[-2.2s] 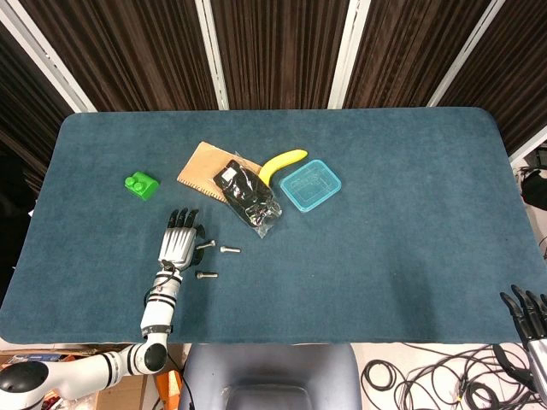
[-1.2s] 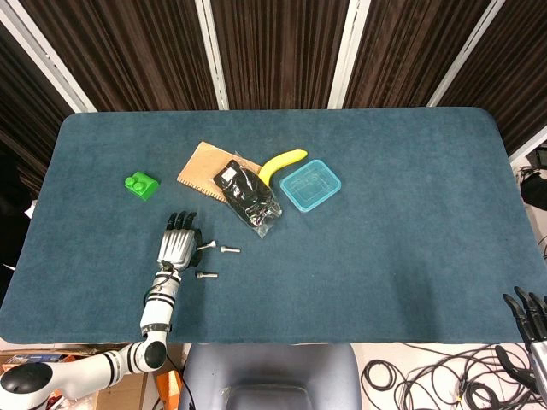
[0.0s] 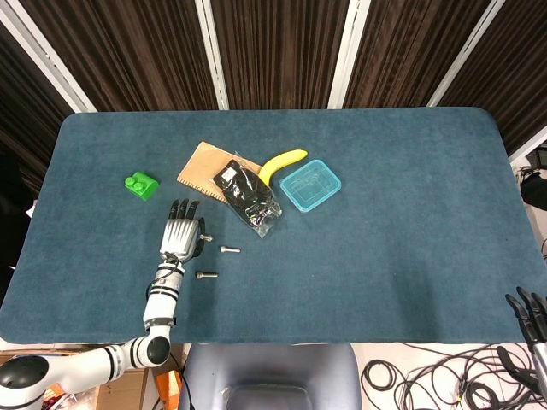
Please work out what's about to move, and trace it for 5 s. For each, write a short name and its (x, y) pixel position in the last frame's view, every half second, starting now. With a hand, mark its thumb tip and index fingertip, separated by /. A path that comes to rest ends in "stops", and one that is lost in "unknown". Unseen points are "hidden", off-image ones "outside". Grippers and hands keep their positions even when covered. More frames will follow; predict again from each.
silver bolt: (230, 249) (230, 249) (230, 249) (230, 249) (230, 249) (230, 249) hidden hidden (232, 249) (235, 255) (235, 266)
left robot hand: (203, 239)/(203, 234) (209, 239)/(209, 233) (214, 239)/(216, 220) (233, 256)/(240, 237) (232, 257)/(237, 243) (233, 256)/(236, 245) (235, 254)/(237, 247) (237, 253)/(238, 247) (238, 253)/(238, 247) (238, 259)/(238, 253) (237, 269)/(237, 263)

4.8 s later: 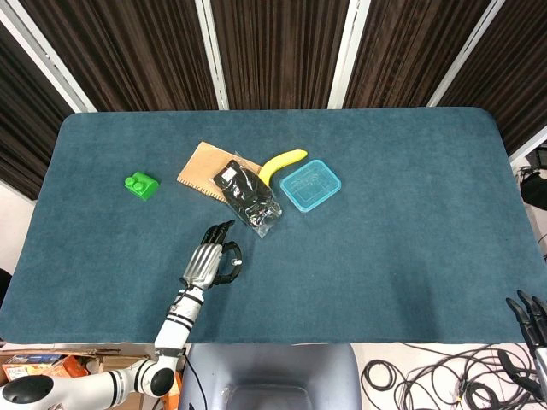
silver bolt: (237, 261) (232, 272) (215, 289) (204, 289) (199, 289) (198, 289) (198, 289) hidden hidden hidden hidden
left robot hand: (239, 265)/(239, 259) (233, 275)/(233, 269) (215, 292)/(215, 286) (204, 292)/(204, 286) (198, 292)/(198, 285) (196, 290)/(198, 269) (207, 282)/(210, 264) (213, 280)/(218, 265) (215, 280)/(219, 269) (215, 278)/(218, 270) (220, 273)/(223, 268)

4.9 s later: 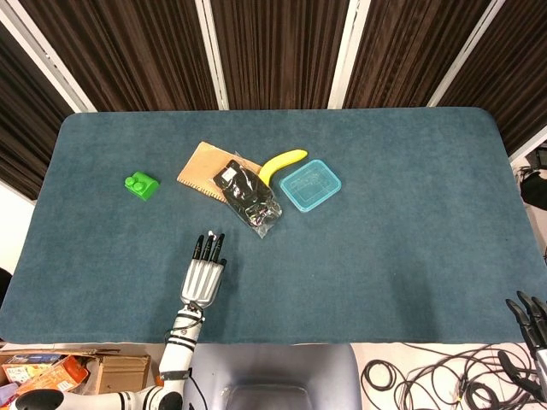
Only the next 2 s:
left robot hand: (219, 274)/(221, 268) (227, 271)/(227, 265) (228, 271)/(228, 264) (227, 269)/(227, 263) (228, 269)/(230, 256)

